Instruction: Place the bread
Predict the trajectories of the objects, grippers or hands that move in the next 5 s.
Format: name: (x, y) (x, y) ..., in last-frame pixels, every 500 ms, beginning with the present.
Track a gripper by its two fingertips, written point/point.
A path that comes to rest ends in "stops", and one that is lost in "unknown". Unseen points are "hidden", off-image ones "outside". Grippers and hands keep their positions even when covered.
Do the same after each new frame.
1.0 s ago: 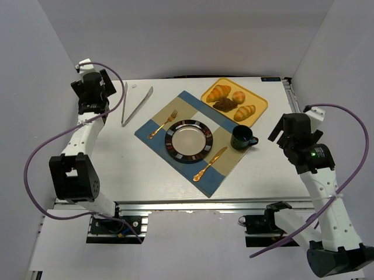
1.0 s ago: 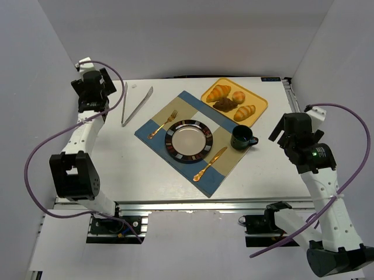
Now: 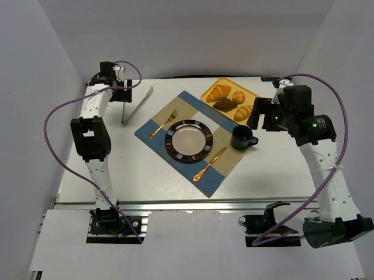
metal tongs: (133, 105) (133, 105) (133, 105) (133, 104) (130, 96) (142, 88) (183, 95) (205, 103) (207, 106) (210, 106) (211, 107)
robot's left gripper: (113, 101)/(129, 102) (118, 109)/(134, 111) (121, 114)/(136, 116) (122, 112)/(137, 114) (126, 109)/(132, 109) (138, 75)/(146, 75) (180, 86)/(188, 87) (197, 108)/(204, 112) (197, 112)/(204, 116) (198, 108)/(206, 114) (199, 111)/(207, 117)
robot's right gripper: (248, 122)/(268, 123) (247, 123)/(267, 123) (247, 123)/(267, 123) (246, 124)/(266, 125) (245, 125)/(265, 125) (243, 123)/(263, 124) (248, 116)/(269, 117) (256, 117)/(278, 117) (257, 117)/(279, 118) (256, 119)/(278, 120) (255, 120)/(277, 121)

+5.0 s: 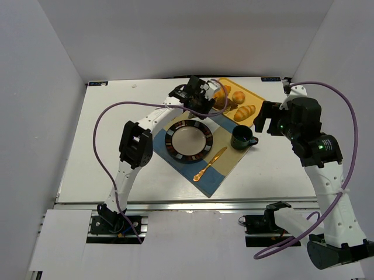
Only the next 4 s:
metal tongs: (211, 107) (209, 106) (199, 103) (182, 139) (181, 149) (176, 145) (167, 139) (126, 111) (123, 111)
dark brown croissant: (225, 104) (223, 100) (213, 90) (197, 126) (194, 140) (189, 143) (187, 146) stops
robot's left gripper: (199, 110)/(207, 117) (200, 114)/(206, 117) (187, 101)/(194, 104) (171, 152)/(179, 154) (170, 158)/(181, 161) (168, 151)/(177, 153) (164, 144)/(172, 145) (117, 117)/(124, 114) (115, 120)/(126, 116)
robot's right gripper: (255, 120)/(277, 121) (254, 122)/(275, 123) (254, 128)/(275, 128) (252, 137)/(272, 136) (251, 137)/(271, 137) (251, 137)/(271, 137) (249, 135)/(269, 135) (244, 134)/(263, 135) (241, 132)/(260, 134)

